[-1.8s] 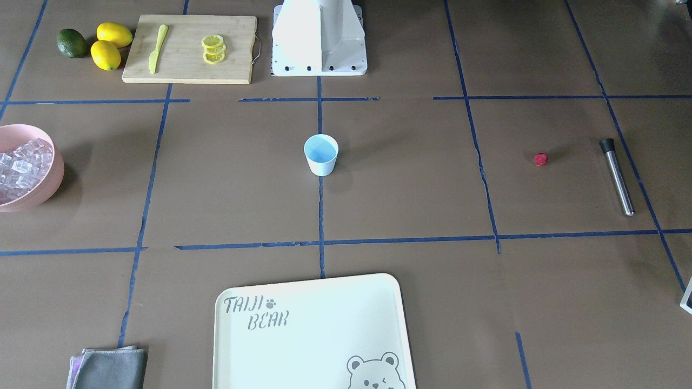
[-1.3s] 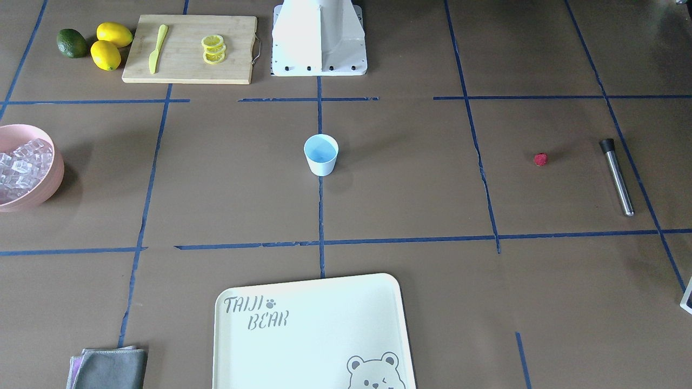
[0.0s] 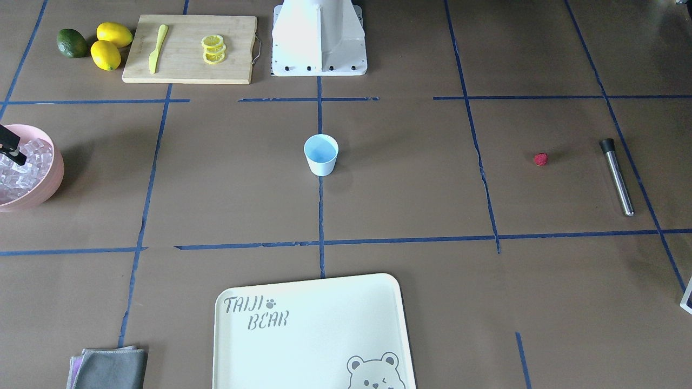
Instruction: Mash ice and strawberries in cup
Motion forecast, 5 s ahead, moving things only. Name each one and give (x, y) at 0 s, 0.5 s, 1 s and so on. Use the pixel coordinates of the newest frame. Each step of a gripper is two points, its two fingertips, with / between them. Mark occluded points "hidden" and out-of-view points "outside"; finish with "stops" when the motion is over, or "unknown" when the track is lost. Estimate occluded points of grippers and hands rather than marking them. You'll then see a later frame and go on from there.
clear ice cube: (19, 165) (19, 165) (19, 165) (19, 165) (19, 165) (19, 165) (19, 165) (19, 165) (19, 164) (19, 163) (89, 170)
robot's right gripper: (24, 164)/outside (39, 164)/(4, 170) (41, 159)/(9, 164) (43, 161)/(13, 165) (42, 162)/(17, 165) (42, 162)/(17, 166) (40, 164)/(15, 168) (37, 165)/(16, 168) (33, 165)/(22, 167) (29, 163)/(18, 165) (86, 180)/(73, 183)

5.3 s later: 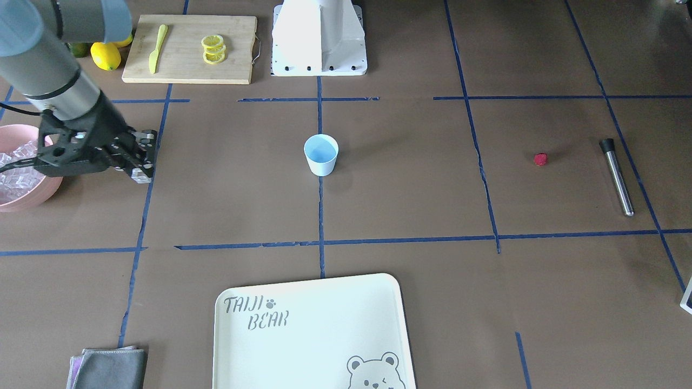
clear ice cube: (140, 175) (227, 158) (293, 146) (315, 143) (322, 150) (321, 157) stops
robot's right gripper: (149, 176)/(136, 177) (237, 160)/(226, 160) (311, 147)/(300, 146) (330, 143)/(320, 142) (328, 146)/(313, 145) (338, 144)/(299, 141) (288, 157)/(247, 158) (167, 178)/(121, 181) (57, 160)/(7, 167) (32, 143)/outside (23, 148)/outside

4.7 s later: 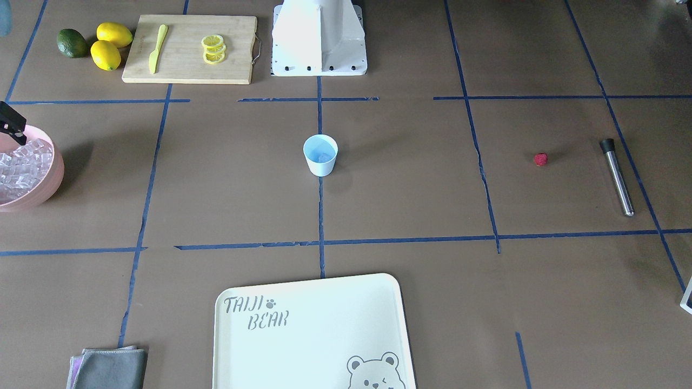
clear ice cube: (5, 158) (5, 158) (5, 158) (5, 158) (5, 157) (4, 156) (4, 154) (26, 155) (97, 160) (168, 164) (249, 156)
robot's right gripper: (25, 143)/outside (27, 150)/outside (26, 153)/outside (25, 154)/outside (24, 155)/outside (20, 156)/outside (14, 157)/(2, 158) (13, 148)/(1, 149) (60, 154)/(48, 155) (170, 167)/(159, 168) (263, 151)/(253, 151)

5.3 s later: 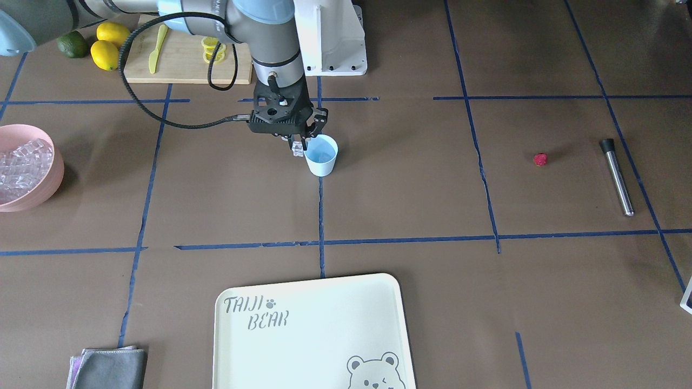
clear ice cube: (297, 149) (309, 145) (317, 146) (318, 157) stops
robot's right gripper: (304, 148)/(294, 148) (320, 144)/(311, 143) (324, 141)/(314, 141) (337, 139)/(302, 138) (333, 142)/(292, 141) (252, 165)/(209, 167) (112, 176)/(63, 182) (39, 161)/outside (24, 164)/outside (22, 173)/outside (17, 174)/outside

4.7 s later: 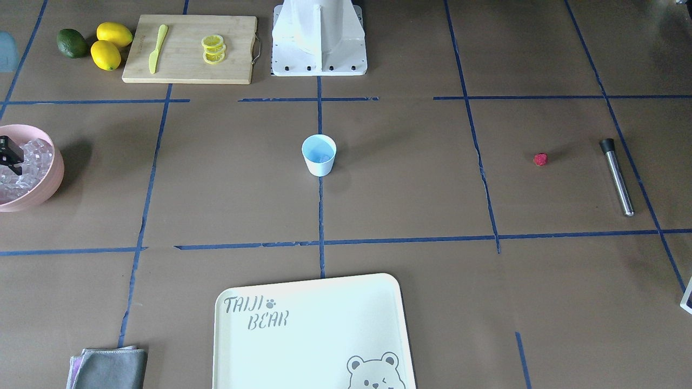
clear ice cube: (2, 175) (2, 175) hidden hidden (115, 171) (204, 161) (293, 152) (328, 147) (326, 146) stops
robot's right gripper: (21, 173)/outside (13, 175)/outside (2, 175)/outside (18, 167)/(5, 169) (125, 172)/(114, 174) (240, 165)/(230, 165) (317, 151)/(307, 151) (334, 151)/(325, 150) (321, 149)/(311, 147) (330, 145)/(307, 143) (340, 139)/(301, 136)

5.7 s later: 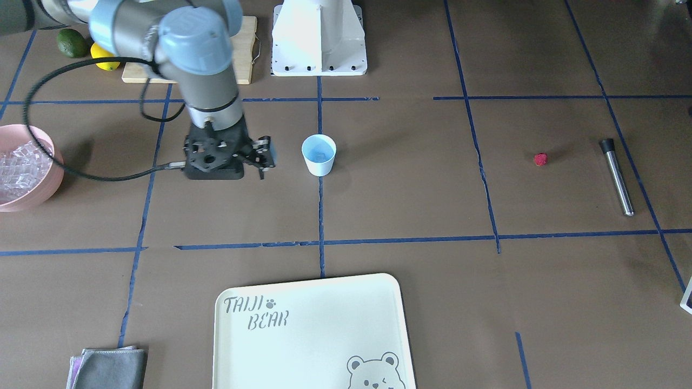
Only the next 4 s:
robot's left gripper: outside/(690, 114) outside outside outside outside/(664, 146) (630, 162)/(591, 156) (583, 167)/(548, 164) (566, 170)/(532, 166) (560, 166)/(527, 161)
robot's right gripper: (261, 177)/(216, 177) (98, 198)/(44, 208) outside outside outside stops

